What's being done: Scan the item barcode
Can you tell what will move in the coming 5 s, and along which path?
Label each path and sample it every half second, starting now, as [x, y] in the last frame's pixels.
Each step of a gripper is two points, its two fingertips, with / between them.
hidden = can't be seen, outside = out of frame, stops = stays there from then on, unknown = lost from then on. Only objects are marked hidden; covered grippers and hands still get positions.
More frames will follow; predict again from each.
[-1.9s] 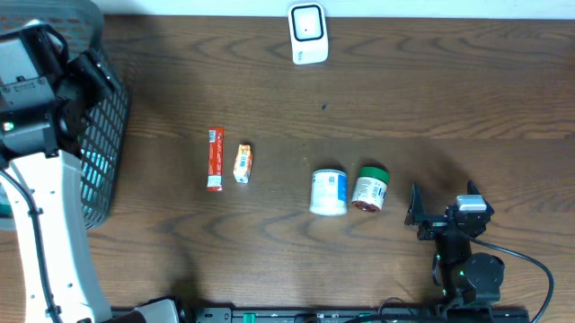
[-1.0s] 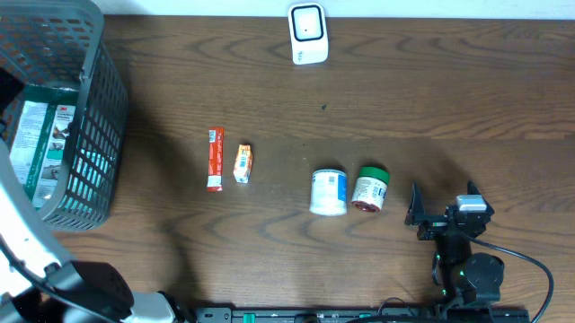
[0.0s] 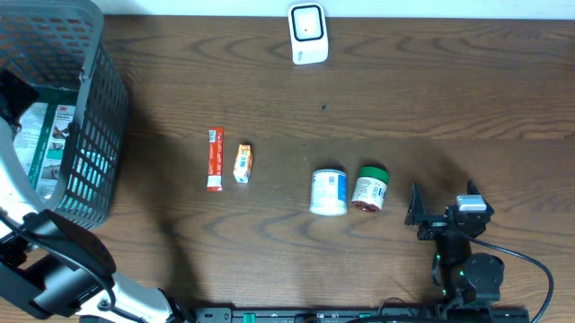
grey plastic basket: [52, 115] [52, 115] [52, 115] [52, 116] [52, 115] [52, 115] [52, 117] [53, 115] [68, 122] stops
light teal wipes packet: hidden hidden hidden [27, 161] hidden hidden [18, 112] hidden hidden [74, 185] [71, 185]
green 3M gloves package: [43, 148] [43, 148] [43, 148] [43, 148] [43, 148] [45, 148] [46, 148] [47, 148] [78, 157] [85, 159] [85, 159]
robot's left gripper: outside/[24, 98] [57, 184]/[85, 156] [72, 198]/[100, 172] [58, 157]/[59, 156] [56, 185]/[87, 158] [81, 175]/[82, 173] outside [7, 170]/[8, 169] [19, 122]/[61, 115] [40, 173]/[76, 147] [65, 190]/[96, 166]

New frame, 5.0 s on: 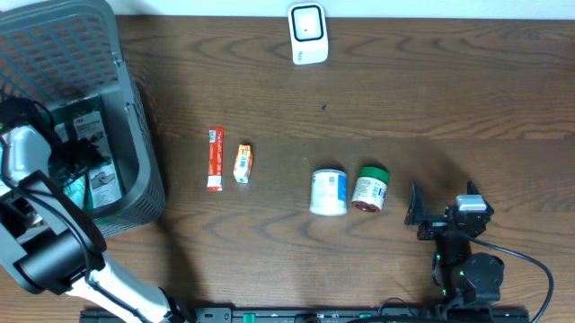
light teal wipes packet: [71, 185] [71, 185] [71, 185] [71, 185] [68, 183] [63, 179] [56, 141] [122, 81] [264, 120] [299, 137] [298, 143]
robot's left gripper: [65, 190]/[96, 166] [29, 133]/[32, 130] [35, 158]/[58, 137] [69, 180]/[88, 167] [67, 179]/[92, 161] [69, 189]/[87, 178] [36, 135]/[38, 133] [116, 68]/[117, 67] [278, 118]/[279, 118] [304, 123]/[305, 123] [285, 133]/[303, 123]

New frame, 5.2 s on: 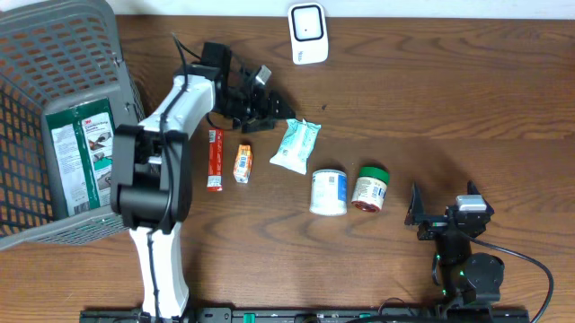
grey plastic basket: [72, 126] [72, 126] [60, 131] [50, 135] stops
green 3M gloves package: [88, 159] [88, 159] [62, 167] [41, 174] stops
robot's left gripper: [274, 123]/[294, 113] [177, 131]/[218, 123] [102, 149]/[143, 135] [71, 93]/[116, 73] outside/[20, 103] [27, 167]/[66, 145] [41, 172]/[75, 154] [40, 162]/[76, 140] [48, 173]/[84, 152] [52, 166]/[71, 156] [54, 176]/[89, 158]

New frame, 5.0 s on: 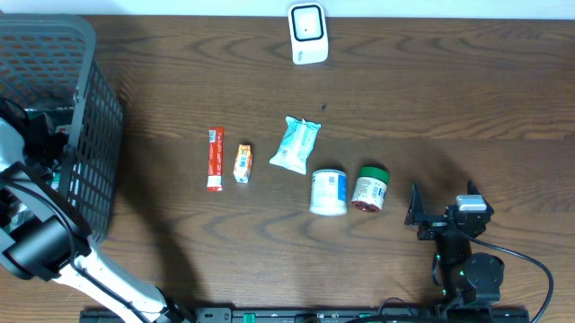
green 3M gloves package: [41, 170] [41, 170] [16, 131] [51, 103] [203, 124] [281, 156] [286, 168] [276, 175] stops
robot's left gripper: [54, 176]/[89, 158] [51, 173]/[71, 164] [12, 134]/[14, 133] outside [203, 131]/[205, 130] [280, 151]/[281, 150] [285, 161]/[297, 157] [273, 130]/[310, 120] [122, 138]/[159, 113] [108, 147]/[154, 119] [109, 147]/[154, 119]

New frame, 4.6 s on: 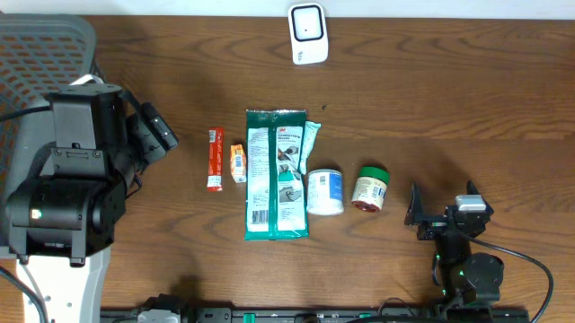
robot's right gripper: [415, 184]/[464, 183] [415, 184]/[464, 183] [415, 184]/[464, 183] [415, 184]/[464, 183] [408, 186]/[452, 184] [448, 158]/[505, 160] [433, 140]/[460, 147] [380, 140]/[419, 153] [354, 169]/[389, 186] [351, 173]/[385, 187] [361, 178]/[384, 186]

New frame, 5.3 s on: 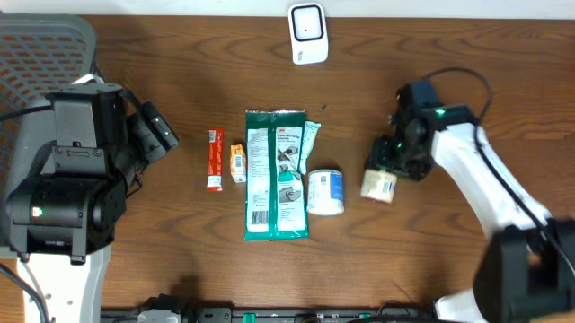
green-lidded jar: [380, 180] [376, 167] [375, 158] [378, 153] [379, 152] [382, 144] [391, 133] hidden hidden hidden hidden
robot's right gripper: [369, 164]/[393, 171] [372, 130]/[398, 133] [362, 145]/[397, 148] [375, 116]/[423, 121] [360, 138]/[399, 148] [363, 148]/[385, 154] [375, 121]/[403, 123] [376, 154]/[405, 155] [369, 161]/[396, 163] [377, 151]/[403, 155] [378, 135]/[403, 141]

